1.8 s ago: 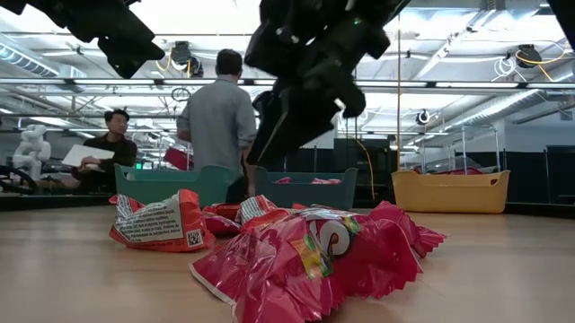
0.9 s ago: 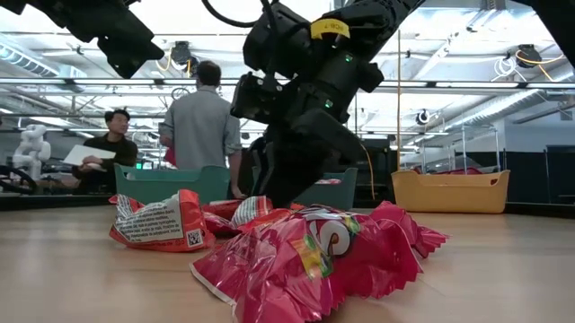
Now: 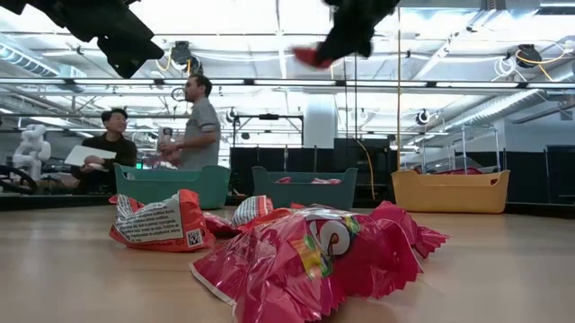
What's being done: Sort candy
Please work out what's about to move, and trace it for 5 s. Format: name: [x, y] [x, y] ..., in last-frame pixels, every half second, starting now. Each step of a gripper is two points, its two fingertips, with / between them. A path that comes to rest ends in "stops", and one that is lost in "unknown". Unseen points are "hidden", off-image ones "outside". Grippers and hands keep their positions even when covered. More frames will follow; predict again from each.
orange candy packet: [314, 57] [411, 92] [452, 154] [454, 170] [456, 186] stops
robot's left gripper: [161, 54]/[150, 36] [162, 55]/[152, 37] [163, 53]/[153, 35] [167, 46]/[158, 25] [165, 48]/[158, 26] [171, 70]/[164, 35] [174, 65]/[168, 29] [172, 71]/[165, 38] [201, 70]/[187, 50] [221, 134]/[203, 127] [229, 198]/[205, 201]
robot's right gripper: [313, 69]/[313, 69] [411, 93]/[411, 93] [457, 157]/[459, 157] [450, 162]/[464, 164] [444, 152]/[468, 157] [439, 132]/[461, 142] [440, 132]/[461, 142] [438, 131]/[458, 141] [426, 119]/[443, 133] [422, 80]/[423, 102] [463, 55]/[452, 87]

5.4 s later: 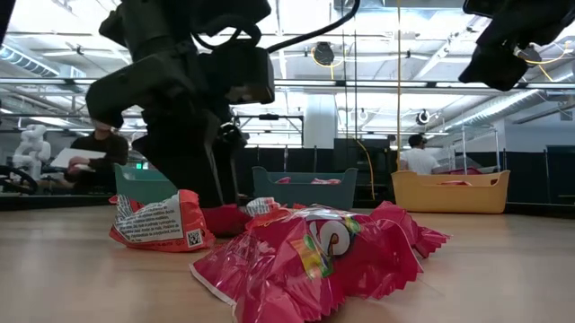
red candy packet with white label: [235, 218] [236, 217] [234, 219] [234, 219] [232, 218] [218, 212] [205, 205] [220, 187] [253, 161] [287, 135] [279, 169]
robot's left gripper: [222, 233]/[203, 238] [208, 213]/[208, 213] [220, 179]/[219, 178] [222, 187]/[218, 180] [215, 216]/[207, 215] [211, 236]/[203, 240] [204, 223]/[203, 223] [207, 144]/[207, 142] [275, 115]/[276, 113] [285, 132]/[286, 131] [289, 134]/[292, 130]
robot's right gripper: [477, 46]/[462, 80] [484, 63]/[467, 91] [484, 64]/[466, 91] [484, 64]/[466, 91] [485, 63]/[467, 91] [485, 63]/[467, 91] [485, 64]/[467, 91] [483, 63]/[465, 90] [454, 56]/[447, 82] [437, 60]/[439, 83] [434, 60]/[438, 83]

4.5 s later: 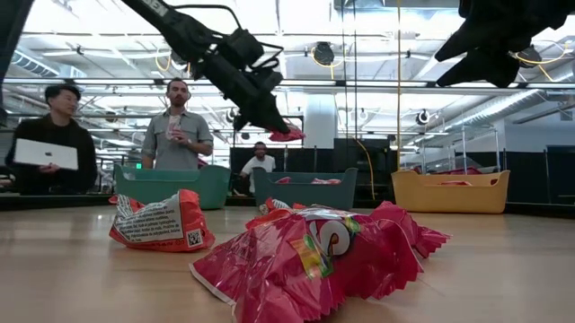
red candy packet with white label: [287, 135] [279, 169] [276, 182] [276, 182] [276, 182] [276, 182] [276, 182] [276, 182] hidden hidden [276, 182]
orange candy packet: [282, 214] [282, 214] [282, 214] [282, 214] [282, 214] [282, 214] [282, 214] [282, 214] [286, 214] [310, 165] [349, 83]
robot's left gripper: [285, 132]/[286, 131] [289, 134]/[292, 130] [287, 135]/[294, 129] [276, 120]/[282, 114] [262, 102]/[268, 96] [238, 90]/[244, 78] [189, 101]/[187, 88] [134, 111]/[115, 96] [127, 98]/[102, 82] [128, 85]/[99, 68] [135, 89]/[109, 72]
robot's right gripper: [437, 60]/[439, 83] [434, 60]/[438, 83] [433, 61]/[438, 83] [434, 61]/[438, 83] [434, 60]/[436, 81] [409, 69]/[400, 86] [310, 105]/[325, 121] [251, 171]/[286, 175] [266, 229]/[296, 231] [293, 186]/[298, 187] [331, 97]/[334, 98]

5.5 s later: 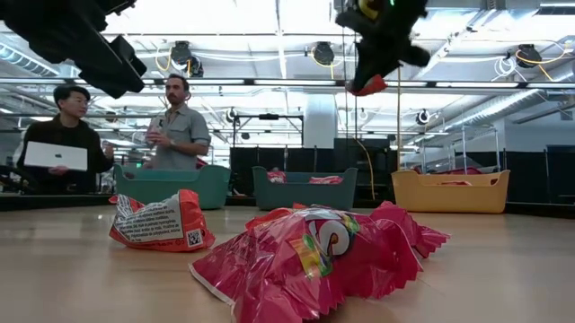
orange candy packet: [367, 85] [411, 133] hidden hidden hidden hidden hidden hidden hidden hidden hidden
orange candy packet: [293, 227] [293, 227] [293, 227] [293, 227] [293, 227] [293, 227] [293, 227] [293, 227] [293, 227] [290, 226] [284, 219]
pink candy packet: [395, 231] [395, 231] [395, 231] [395, 231] [395, 231] [395, 231] [395, 231] [395, 231] [395, 231] [384, 231] [368, 231]
red Skittles packet: [305, 263] [305, 263] [305, 263] [305, 263] [305, 263] [305, 263] [305, 263] [305, 263] [305, 263] [293, 263] [274, 264]
robot's left gripper: [140, 85]/[117, 66] [144, 88]/[125, 68] [144, 88]/[125, 68] [144, 88]/[125, 68] [149, 89]/[132, 70] [154, 89]/[139, 73] [154, 89]/[139, 73] [154, 90]/[139, 73] [144, 87]/[121, 71] [153, 107]/[138, 99] [139, 107]/[118, 96]
robot's right gripper: [358, 91]/[359, 92] [400, 134]/[401, 134] [422, 151]/[427, 151] [420, 152]/[437, 151] [419, 149]/[438, 148] [422, 132]/[441, 135] [398, 104]/[408, 112] [350, 64]/[342, 74] [299, 90]/[286, 104] [290, 215]/[273, 209] [288, 235]/[285, 232]

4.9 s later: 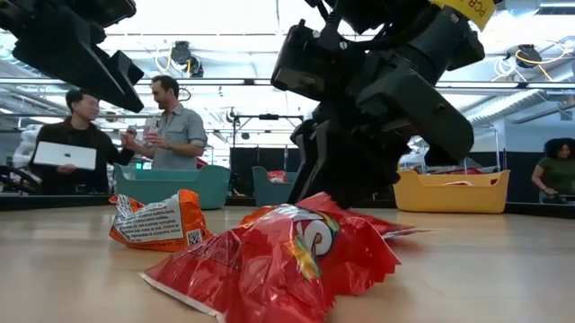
orange candy packet: [287, 225] [272, 192] [289, 111] [380, 96] [417, 130] [433, 161] [436, 184] stops
red Skittles packet: [277, 263] [265, 267] stops
robot's left gripper: [140, 108]/[120, 97] [139, 107]/[118, 96] [139, 107]/[118, 96] [140, 106]/[119, 95] [142, 102]/[122, 90] [161, 77]/[149, 54] [163, 80]/[151, 55] [166, 81]/[151, 47] [186, 75]/[172, 50] [250, 86]/[242, 74] [324, 131]/[313, 130]
robot's right gripper: [289, 238]/[284, 231] [268, 196]/[268, 195] [280, 120]/[281, 121] [372, 96]/[373, 97] [427, 133]/[429, 133] [437, 150]/[442, 150] [432, 151]/[441, 152] [430, 133]/[440, 138] [453, 126]/[463, 133] [454, 121]/[464, 129] [455, 121]/[465, 129]

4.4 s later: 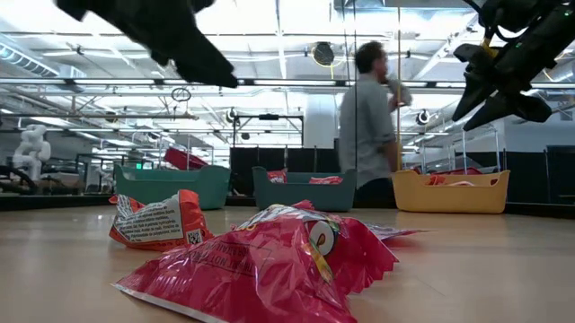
pink candy packet: [368, 234] [368, 233] [367, 233] [359, 226] [337, 133] [280, 82] [215, 106] [191, 126] hidden hidden hidden
robot's left gripper: [235, 83]/[229, 69] [312, 115]/[301, 111] [354, 199]/[332, 207] [340, 257]/[329, 263] [329, 162]/[327, 162] [290, 68]/[290, 67] [210, 107]/[211, 107] [189, 132]/[193, 131] [188, 130]/[199, 126] [185, 130]/[200, 126] [196, 126]/[206, 113]
robot's right gripper: [455, 122]/[465, 130] [454, 120]/[464, 129] [458, 122]/[468, 130] [458, 122]/[468, 130] [455, 120]/[466, 128] [447, 113]/[456, 122] [443, 111]/[452, 119] [439, 113]/[448, 122] [439, 113]/[448, 121] [439, 112]/[448, 121] [425, 97]/[431, 107]

